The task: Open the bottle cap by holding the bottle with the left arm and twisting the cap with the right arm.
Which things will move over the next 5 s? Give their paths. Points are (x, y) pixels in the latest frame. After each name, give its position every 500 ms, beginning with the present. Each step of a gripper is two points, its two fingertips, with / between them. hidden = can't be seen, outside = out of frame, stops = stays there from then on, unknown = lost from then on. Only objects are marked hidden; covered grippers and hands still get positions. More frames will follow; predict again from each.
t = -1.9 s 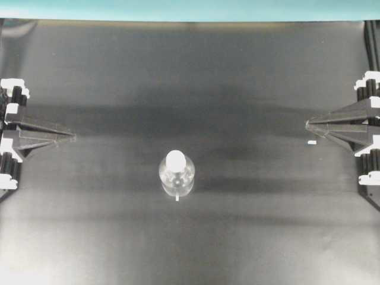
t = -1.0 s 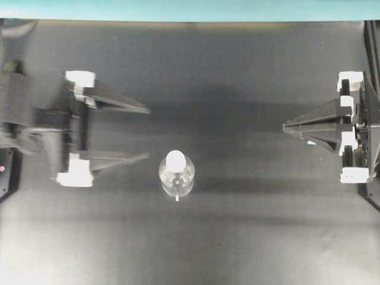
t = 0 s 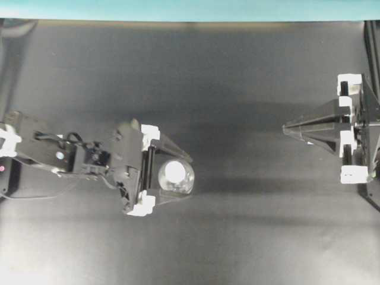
white bottle cap: (175, 171) (175, 162) hidden hidden hidden hidden (178, 162) (178, 163) hidden hidden hidden
robot's left gripper: (201, 152)/(198, 195) (196, 158)/(194, 196) (194, 162)/(193, 193) (194, 164)/(192, 195) (193, 166)/(191, 197) (194, 166)/(191, 198) (193, 167)/(191, 199) stops
robot's right gripper: (289, 132)/(290, 127) (290, 133)/(290, 127) (282, 139)/(282, 133) (244, 175)/(258, 137) (185, 180)/(209, 146) (169, 171)/(201, 143) (167, 169)/(197, 142) (164, 166)/(193, 140) (166, 173)/(191, 149) (171, 171)/(186, 154) (177, 177)/(178, 154)

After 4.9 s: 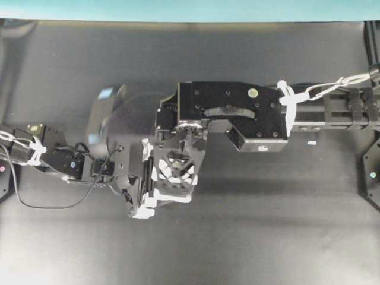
robot's right gripper: (176, 176)/(180, 154) (182, 179)/(172, 159) (182, 179)/(171, 159) (188, 185)/(169, 148) (185, 179)/(189, 136) (162, 176)/(186, 140) (165, 181)/(189, 149) (170, 175)/(184, 157) (176, 177)/(182, 155) (182, 179)/(174, 157) (186, 177)/(169, 159)

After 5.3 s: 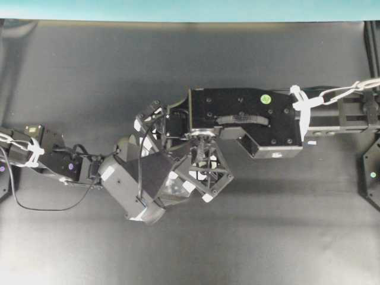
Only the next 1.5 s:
robot's right gripper: (186, 176)/(170, 159) (187, 176)/(172, 158) (183, 191)/(162, 151) (208, 198)/(197, 149)

